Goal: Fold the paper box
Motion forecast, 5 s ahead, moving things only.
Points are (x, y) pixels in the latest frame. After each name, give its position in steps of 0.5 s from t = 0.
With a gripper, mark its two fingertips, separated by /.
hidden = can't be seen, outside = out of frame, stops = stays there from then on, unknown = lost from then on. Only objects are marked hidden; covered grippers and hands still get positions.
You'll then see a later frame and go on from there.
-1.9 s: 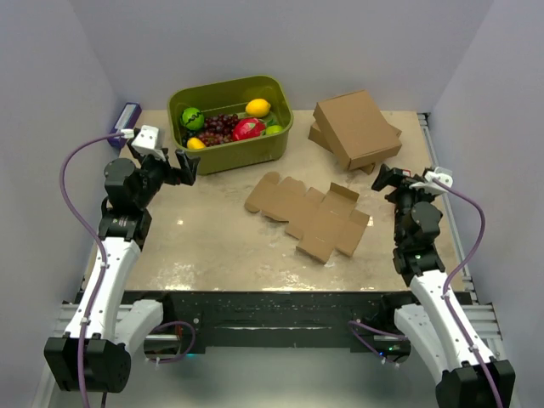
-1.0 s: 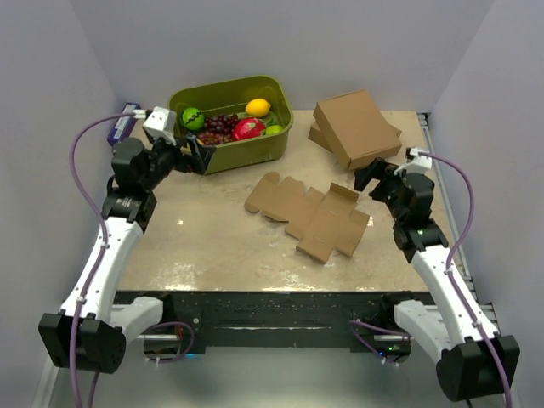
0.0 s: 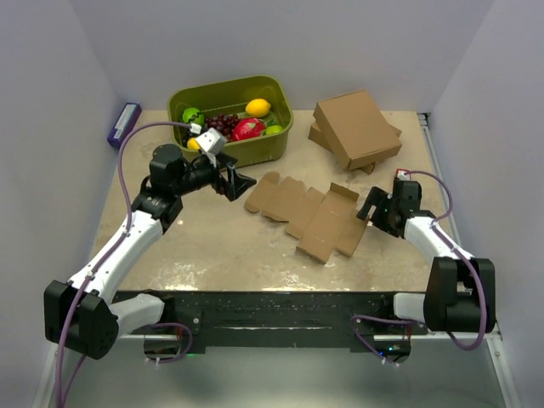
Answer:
brown cardboard box blank: (309, 216) (308, 216) (305, 216) (300, 213) (294, 206) (287, 199) (279, 202) (274, 210) (272, 215) (271, 213) (278, 203)
robot's left gripper: (237, 160)/(255, 180) (240, 162)/(257, 182) (241, 162)/(258, 182) (242, 163)/(259, 184) (249, 167)/(263, 189) (255, 160)/(270, 186) (253, 146)/(269, 174) (264, 159)/(276, 184) (273, 172)/(274, 174) (266, 169)/(266, 169) (243, 177)/(243, 177)
robot's right gripper: (358, 215)/(380, 226) (357, 211)/(376, 221) (356, 214)/(365, 219) (357, 216)/(358, 217) (350, 196)/(351, 196) (326, 164)/(326, 164) (311, 175)/(311, 175) (307, 179)/(307, 179) (306, 180)/(307, 180) (304, 179)/(317, 172) (312, 162)/(335, 158)

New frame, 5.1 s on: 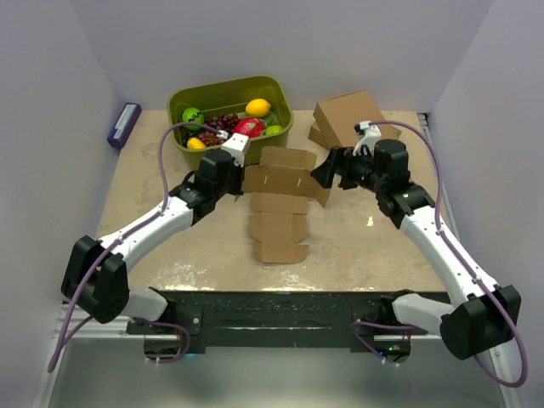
brown cardboard box blank: (280, 201) (289, 212) (291, 216) (294, 220) (293, 222) (291, 223) (290, 224) (290, 224) (289, 225) (291, 229) (292, 232)
robot's left gripper: (243, 177)/(243, 177) (248, 189)/(248, 189) (251, 193)/(251, 193) (255, 196)/(255, 196) (257, 198)/(257, 198) (249, 184)/(270, 198) (261, 155)/(279, 171) (264, 172)/(278, 185) (268, 179)/(277, 188) (278, 185)/(278, 185) (279, 193)/(279, 193)
robot's right gripper: (312, 172)/(335, 170) (310, 178)/(330, 177) (311, 179)/(328, 178) (319, 181)/(332, 180) (323, 180)/(323, 180) (321, 182)/(321, 182) (318, 182)/(318, 182) (316, 183)/(316, 183) (315, 184)/(315, 184) (314, 186)/(320, 183) (305, 187)/(324, 174)

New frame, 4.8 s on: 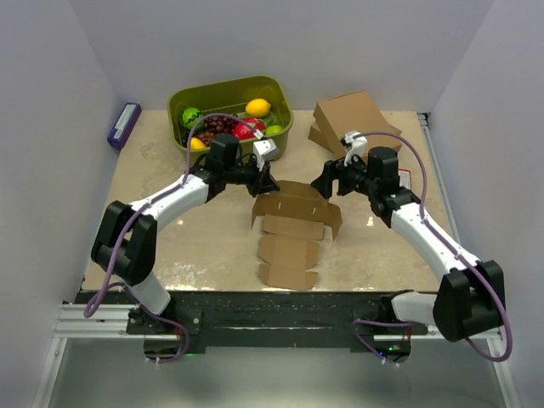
brown cardboard box blank: (292, 231) (291, 234) (291, 237) (294, 241) (287, 237) (282, 233) (281, 233) (281, 233) (282, 234) (284, 235) (286, 235)
robot's left gripper: (280, 188)/(280, 188) (276, 190)/(276, 190) (278, 194)/(278, 194) (278, 199)/(278, 199) (277, 192)/(278, 195) (269, 172)/(280, 187) (264, 195)/(274, 204) (254, 200)/(265, 206) (256, 213)/(265, 218) (267, 218)/(274, 222) (280, 227)/(286, 231)
robot's right gripper: (312, 183)/(331, 174) (304, 175)/(323, 169) (301, 176)/(321, 170) (295, 197)/(308, 181) (297, 197)/(299, 195) (300, 197)/(300, 197) stops

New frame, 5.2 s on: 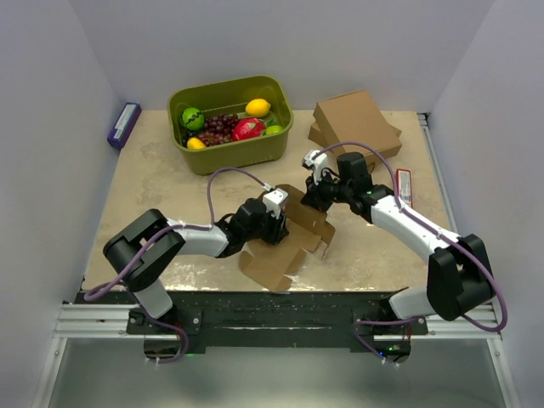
brown cardboard box blank: (286, 235) (284, 235) (283, 232) (283, 232) (283, 233) (280, 235) (276, 210) (275, 215) (282, 224) stops
robot's left gripper: (281, 227)/(288, 232) (268, 203)/(285, 217) (269, 167)/(286, 185) (275, 178)/(285, 192) (281, 184)/(283, 186) (275, 188)/(275, 188) (259, 167)/(259, 167) (257, 176)/(257, 176) (263, 187)/(263, 187) (264, 191)/(264, 191) (260, 194)/(269, 198)
robot's right gripper: (302, 200)/(302, 200) (302, 199)/(302, 199) (301, 197)/(301, 197) (301, 197)/(301, 197) (301, 197)/(301, 197) (300, 193)/(314, 181) (304, 158)/(321, 162) (273, 169)/(283, 182) (276, 173)/(283, 190) (281, 182)/(286, 197) (283, 189)/(287, 198)

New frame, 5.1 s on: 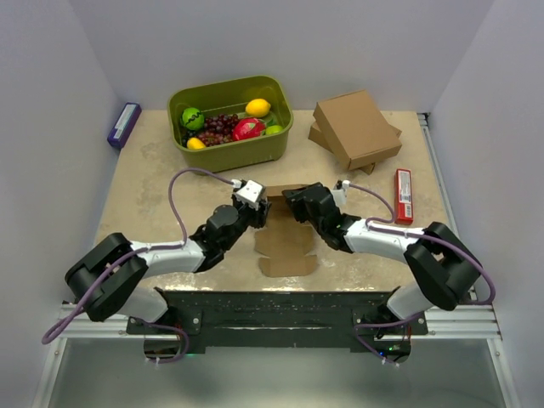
brown cardboard box blank: (286, 227) (286, 225) (286, 225) (288, 225) (289, 226) (293, 227) (296, 228) (301, 229) (306, 231) stops
robot's left gripper: (258, 194)/(271, 201) (242, 188)/(261, 197) (206, 197)/(227, 198) (216, 197)/(235, 200) (230, 195)/(247, 199) (242, 195)/(257, 204) (253, 202)/(267, 212) (256, 207)/(270, 218) (262, 213)/(275, 225) (269, 213)/(281, 227) (275, 210)/(288, 226)
robot's right gripper: (284, 192)/(287, 199) (284, 194)/(286, 200) (286, 195)/(286, 195) (286, 194)/(286, 195) (287, 195)/(287, 195) (287, 195)/(287, 195) (287, 195)/(287, 195) (292, 199)/(292, 199) (297, 203)/(297, 203) (300, 207)/(300, 207) (301, 207)/(301, 207)

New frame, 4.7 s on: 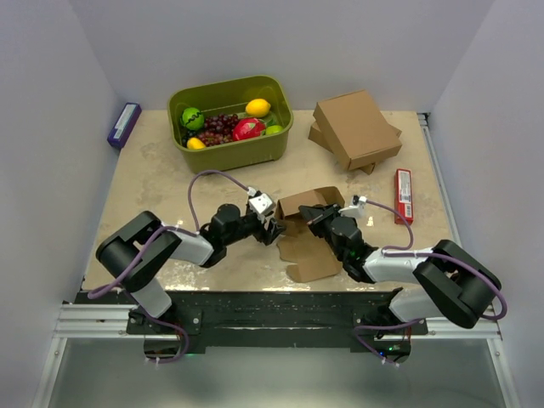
brown cardboard box blank: (309, 232) (310, 232) (313, 232) (314, 232) (316, 231) (316, 234) (316, 234) (317, 233) (319, 231) (315, 231) (293, 225)
robot's left gripper: (274, 212)/(286, 227) (278, 211)/(291, 225) (283, 213)/(295, 227) (285, 214)/(295, 228) (286, 214)/(295, 225) (285, 212)/(301, 231) (285, 216)/(301, 232) (292, 218)/(302, 225) (294, 215)/(303, 221) (296, 212)/(300, 214) (283, 203)/(284, 203)
robot's right gripper: (301, 207)/(301, 207) (301, 207)/(301, 207) (303, 207)/(303, 207) (305, 208)/(305, 208) (307, 208)/(307, 208) (308, 209)/(308, 210) (309, 209)/(309, 209) (310, 209)/(310, 209) (311, 208)/(311, 208) (311, 208)/(311, 208) (303, 202)/(315, 213)

